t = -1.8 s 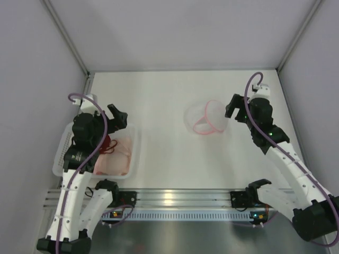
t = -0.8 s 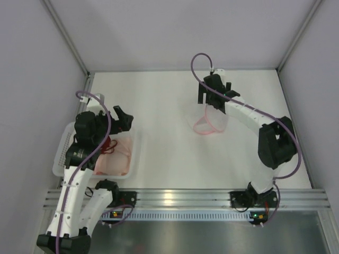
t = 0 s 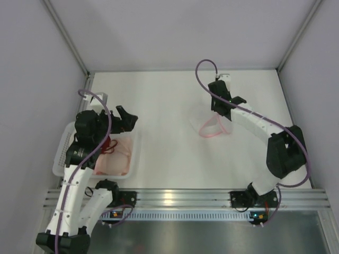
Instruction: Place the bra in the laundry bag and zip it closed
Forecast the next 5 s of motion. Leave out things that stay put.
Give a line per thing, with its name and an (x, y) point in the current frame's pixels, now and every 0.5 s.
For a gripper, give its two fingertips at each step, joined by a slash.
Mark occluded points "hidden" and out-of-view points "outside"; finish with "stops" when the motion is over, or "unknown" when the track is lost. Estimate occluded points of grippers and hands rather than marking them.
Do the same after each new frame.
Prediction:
pink-trimmed mesh laundry bag: (211, 121) (210, 121) (211, 123) (214, 118) (215, 117) (211, 138) (210, 143) (209, 145) (209, 145) (208, 144) (209, 140)
robot's left gripper: (120, 118)/(137, 117) (169, 123)/(186, 131) (188, 116)/(202, 123) (197, 111)/(197, 111) (183, 108)/(183, 108) (178, 133)/(178, 133) stops
robot's right gripper: (218, 105)/(218, 105) (232, 105)/(232, 105) (236, 107)/(236, 107) (239, 107)/(239, 107) (253, 95)/(253, 95) (246, 120)/(246, 120) (228, 121)/(245, 122) (210, 139)/(221, 139) (208, 139)/(218, 139) (211, 141)/(211, 141) (216, 123)/(216, 123)

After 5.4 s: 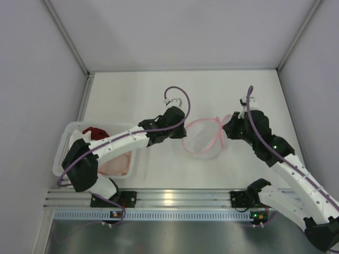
pink-trimmed mesh laundry bag: (210, 137) (211, 144) (212, 143) (213, 141) (214, 139) (214, 138) (210, 137) (207, 137) stops
robot's left gripper: (185, 132)/(185, 132) (186, 135)/(186, 135) (183, 133)/(187, 133) (157, 120)/(173, 118) (121, 126)/(136, 121) (115, 133)/(130, 126) (91, 140)/(103, 127) (82, 145)/(93, 128) (76, 146)/(88, 129) (78, 141)/(92, 130) (79, 140)/(89, 133)
robot's right gripper: (224, 126)/(224, 126) (231, 137)/(231, 137) (229, 137)/(229, 137) (230, 132)/(230, 132) (234, 131)/(234, 131) (231, 131)/(231, 131) (226, 127)/(226, 127) (221, 127)/(221, 127) stops

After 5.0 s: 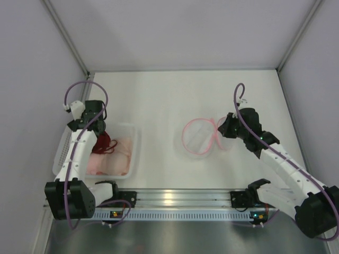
pink-trimmed mesh laundry bag: (206, 137) (206, 137) (206, 137) (211, 138) (213, 138) stops
white bra: hidden hidden (97, 119) (120, 95) (135, 92) (150, 90) (154, 89) (144, 92) (135, 94) (129, 95) (127, 94)
robot's left gripper: (80, 140)/(89, 133) (85, 136)/(85, 136) (84, 96)/(84, 96) (116, 75)/(116, 75) (157, 72)/(157, 72) (147, 71)/(147, 71) (134, 70)/(134, 70) (130, 73)/(130, 73) (126, 75)/(126, 75) stops
robot's right gripper: (219, 128)/(219, 128) (219, 128)/(219, 128) (220, 128)/(220, 128) (220, 124)/(230, 125) (199, 110)/(209, 104) (177, 110)/(189, 101) (167, 110)/(179, 99) (151, 105)/(165, 95) (144, 101)/(158, 96) (134, 105)/(148, 99) (125, 107)/(142, 101)

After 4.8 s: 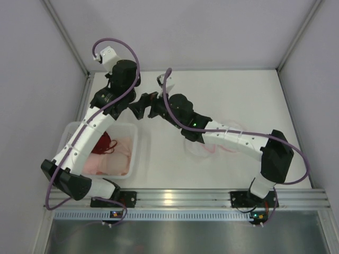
white bra: (127, 94) (127, 93) (124, 83) (131, 87) (141, 98) (160, 108) (182, 110) (179, 108) (177, 105) (181, 105) (182, 100)
robot's left gripper: (127, 75)/(127, 75) (127, 73)/(127, 73) (126, 70)/(126, 70) (122, 69)/(122, 69) (121, 77)/(121, 77) (115, 91)/(137, 90) (131, 97)/(149, 109) (151, 105)/(164, 119) (162, 105)/(175, 122) (169, 108)/(183, 124) (176, 107)/(178, 108)
robot's right gripper: (129, 105)/(145, 99) (125, 106)/(143, 101) (125, 99)/(135, 97) (141, 98)/(141, 98) (150, 96)/(150, 96) (169, 97)/(169, 97) (190, 93)/(190, 93) (189, 92)/(189, 92) (187, 87)/(187, 87) stops

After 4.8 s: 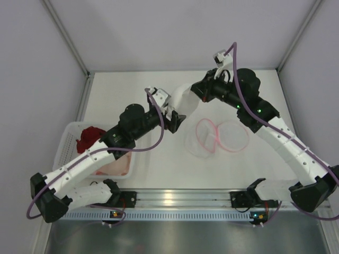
pink-trimmed mesh laundry bag: (216, 138) (216, 138) (216, 138) (216, 138) (216, 138) (215, 137) (216, 135) (217, 135) (219, 133) (224, 133) (231, 135)
white bra: (183, 101) (181, 99) (180, 98) (182, 98) (190, 100) (193, 102) (202, 105) (215, 111) (212, 121) (211, 132) (217, 141)
robot's left gripper: (170, 103)/(185, 116) (171, 103)/(171, 103) (161, 102)/(161, 102) (171, 103)/(171, 103) (179, 104)/(179, 105) (181, 105)/(181, 105) (187, 106)/(188, 106) (205, 116)/(206, 116) (203, 120)/(203, 120) (203, 134)/(203, 134) (209, 148)/(209, 148)
robot's right gripper: (189, 87)/(189, 87) (188, 89)/(192, 88) (215, 107)/(233, 107) (237, 134)/(253, 142) (243, 132)/(253, 138) (242, 135)/(249, 139) (246, 134)/(246, 134) (251, 127)/(251, 127) (255, 121)/(255, 121) (258, 118)/(258, 118) (258, 116)/(258, 116)

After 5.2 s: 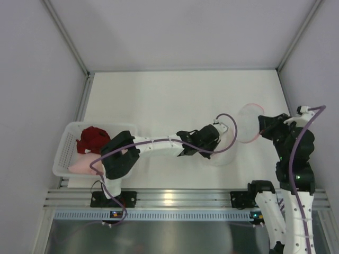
pink-trimmed mesh laundry bag: (234, 137) (239, 139) (237, 142) (226, 125) (228, 123) (227, 124) (225, 125) (223, 121) (221, 117) (217, 116) (211, 120)
white bra: (221, 144) (226, 152) (220, 153) (215, 142) (217, 139) (216, 139) (214, 139) (209, 133) (202, 126) (197, 123) (196, 128)
robot's left gripper: (212, 153)/(212, 153) (219, 157)/(219, 157) (213, 153)/(213, 153) (207, 154)/(207, 154) (209, 146)/(211, 147) (186, 131)/(200, 138) (184, 140)/(195, 144) (196, 136)/(205, 139) (194, 134)/(194, 134) (186, 119)/(186, 119) (188, 130)/(188, 130)
robot's right gripper: (261, 116)/(261, 116) (265, 120)/(265, 120) (271, 129)/(271, 129) (248, 100)/(248, 100) (252, 104)/(252, 104) (253, 105)/(253, 105) (251, 105)/(251, 105) (250, 105)/(250, 105) (255, 101)/(255, 101) (255, 101)/(255, 101) (241, 105)/(241, 105)

